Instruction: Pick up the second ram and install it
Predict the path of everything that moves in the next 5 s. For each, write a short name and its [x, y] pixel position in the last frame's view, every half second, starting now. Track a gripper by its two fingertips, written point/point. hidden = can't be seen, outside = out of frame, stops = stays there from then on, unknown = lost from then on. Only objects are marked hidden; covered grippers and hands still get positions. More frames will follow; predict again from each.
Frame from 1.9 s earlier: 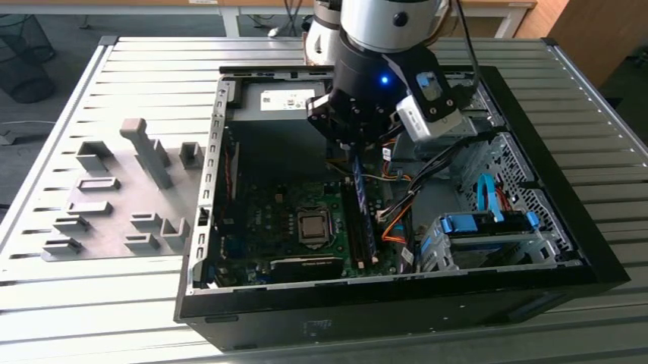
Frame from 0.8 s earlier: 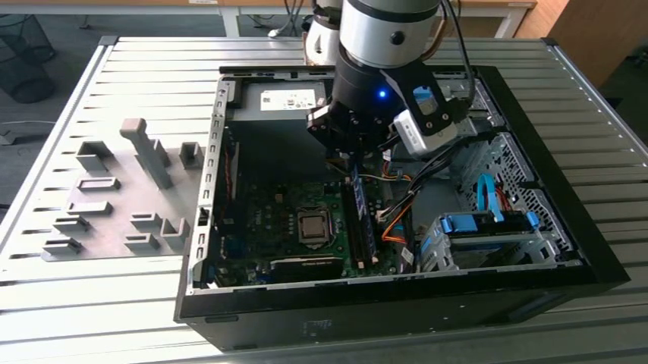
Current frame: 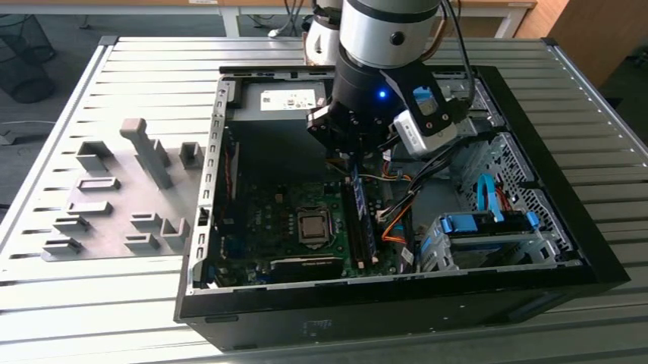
dark blue RAM stick: [358, 183] [359, 185] [360, 188] [360, 190] [360, 193] [360, 196] [359, 199] [359, 201] stops
gripper: [353, 172]/[350, 172] [353, 173]/[350, 173] [354, 175]/[351, 175] [354, 178]/[351, 178] [354, 181]/[351, 181] [353, 185]/[350, 185] [353, 188]/[349, 188] [352, 190]/[349, 190] stops

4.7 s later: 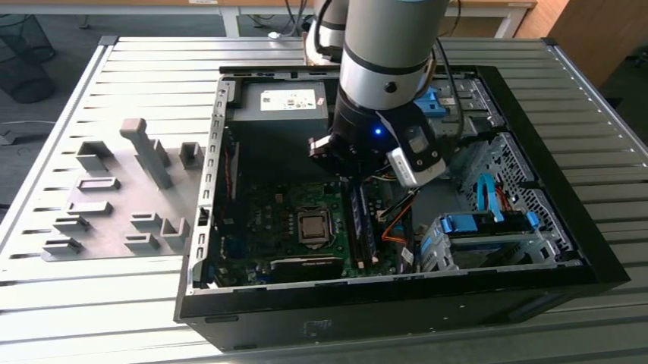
dark blue RAM stick: [359, 204] [360, 206] [360, 207] [361, 209] [361, 211] [362, 212] [362, 213] stops
gripper: [352, 193]/[349, 193] [352, 195]/[349, 196] [352, 198]/[348, 198] [352, 200]/[349, 200] [352, 202]/[349, 202] [353, 202]/[350, 202] [353, 204]/[350, 204] [353, 206]/[350, 206] stops

